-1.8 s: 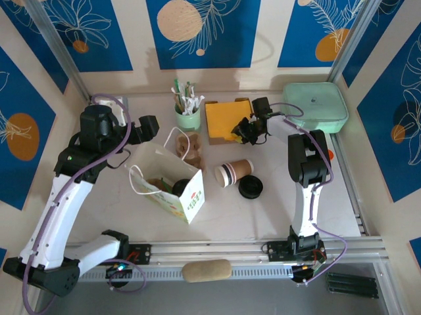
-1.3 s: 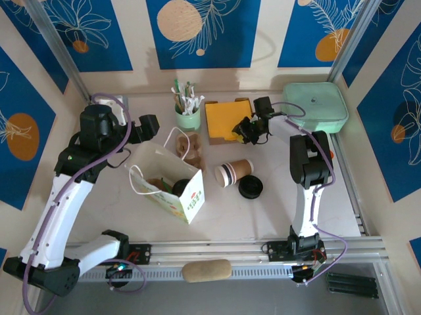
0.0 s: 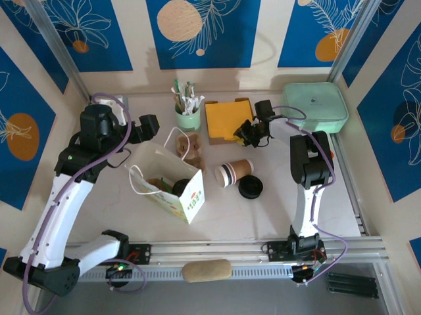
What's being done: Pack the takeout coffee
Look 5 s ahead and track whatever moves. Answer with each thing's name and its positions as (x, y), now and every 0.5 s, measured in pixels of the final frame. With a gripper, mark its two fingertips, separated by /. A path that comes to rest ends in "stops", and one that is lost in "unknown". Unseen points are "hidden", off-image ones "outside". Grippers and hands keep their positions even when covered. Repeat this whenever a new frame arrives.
yellow napkin: (229, 119) (229, 119) (229, 119) (228, 117) (230, 122) (232, 125) (234, 122) (226, 121) (191, 132) (169, 150) (151, 154)
robot's left gripper: (129, 124)/(154, 119) (130, 124)/(154, 119) (130, 124)/(154, 119) (130, 124)/(154, 119) (130, 124)/(154, 119) (131, 124)/(155, 119) (130, 124)/(154, 119) (126, 124)/(150, 120) (112, 126)/(138, 121) (99, 131)/(126, 124) (97, 132)/(125, 125)
robot's right gripper: (236, 138)/(239, 141) (236, 135)/(238, 137) (237, 135)/(237, 135) (237, 127)/(237, 127) (240, 130)/(240, 131) (239, 135)/(246, 143) (242, 140)/(242, 140) (236, 101)/(236, 101) (198, 119)/(198, 119) (166, 139)/(166, 139) (149, 149)/(149, 149)

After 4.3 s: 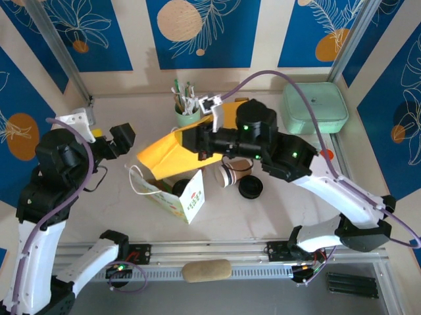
yellow napkin: (179, 150) (155, 151) (145, 159) (147, 167) (156, 164) (161, 162) (162, 161) (162, 161) (162, 163) (163, 170) (166, 179)
robot's right gripper: (177, 134)/(177, 134) (155, 144)/(155, 144) (143, 153)/(143, 153) (155, 162)/(155, 162) (166, 154)/(166, 154) (155, 154)/(170, 157) (147, 150)/(164, 150) (173, 145)/(190, 144) (179, 151)/(182, 151) (171, 168)/(173, 167) (175, 144)/(194, 141)

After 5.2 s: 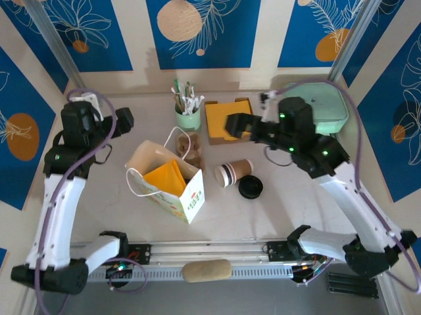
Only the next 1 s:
robot's left gripper: (97, 121)/(125, 113) (99, 154)/(123, 148) (114, 157)/(136, 154)
robot's right gripper: (225, 121)/(247, 124) (280, 143)/(302, 151) (268, 154)/(290, 154)

